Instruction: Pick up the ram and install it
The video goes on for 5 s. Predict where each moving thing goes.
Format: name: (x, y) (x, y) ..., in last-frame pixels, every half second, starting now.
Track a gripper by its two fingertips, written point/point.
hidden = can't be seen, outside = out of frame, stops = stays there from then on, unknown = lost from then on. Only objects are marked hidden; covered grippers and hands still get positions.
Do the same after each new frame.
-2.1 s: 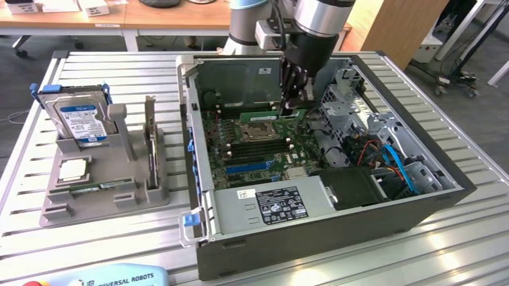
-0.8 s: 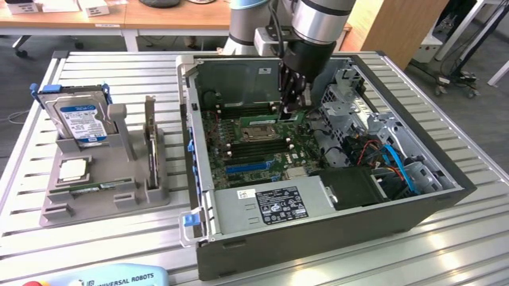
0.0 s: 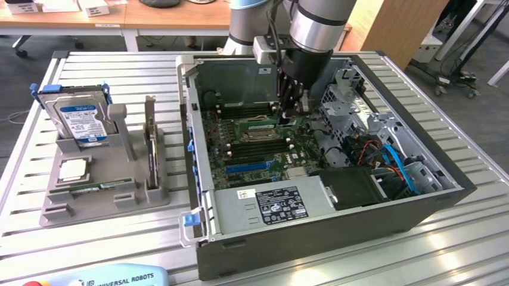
green RAM stick: (270, 125) (270, 126) (270, 127) (269, 128) (269, 129) (268, 131) (268, 132) (267, 134) stops
gripper: (281, 122)/(282, 122) (281, 123)/(281, 124) (281, 124)/(281, 125) (280, 126)/(280, 126) (280, 127)/(280, 128) (279, 129)/(280, 129) (279, 130)/(279, 131) (278, 132)/(278, 132) stops

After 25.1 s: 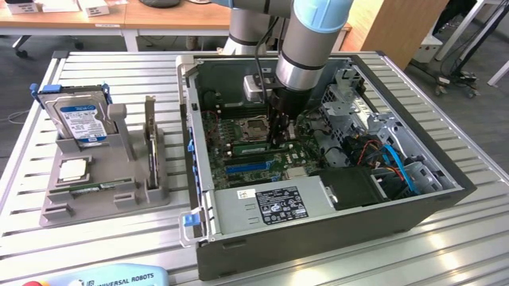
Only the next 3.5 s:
gripper: (271, 142)/(273, 147) (271, 141)/(273, 146) (272, 138)/(274, 144) (273, 136)/(275, 141) (274, 133)/(276, 138) (274, 130)/(276, 136) stops

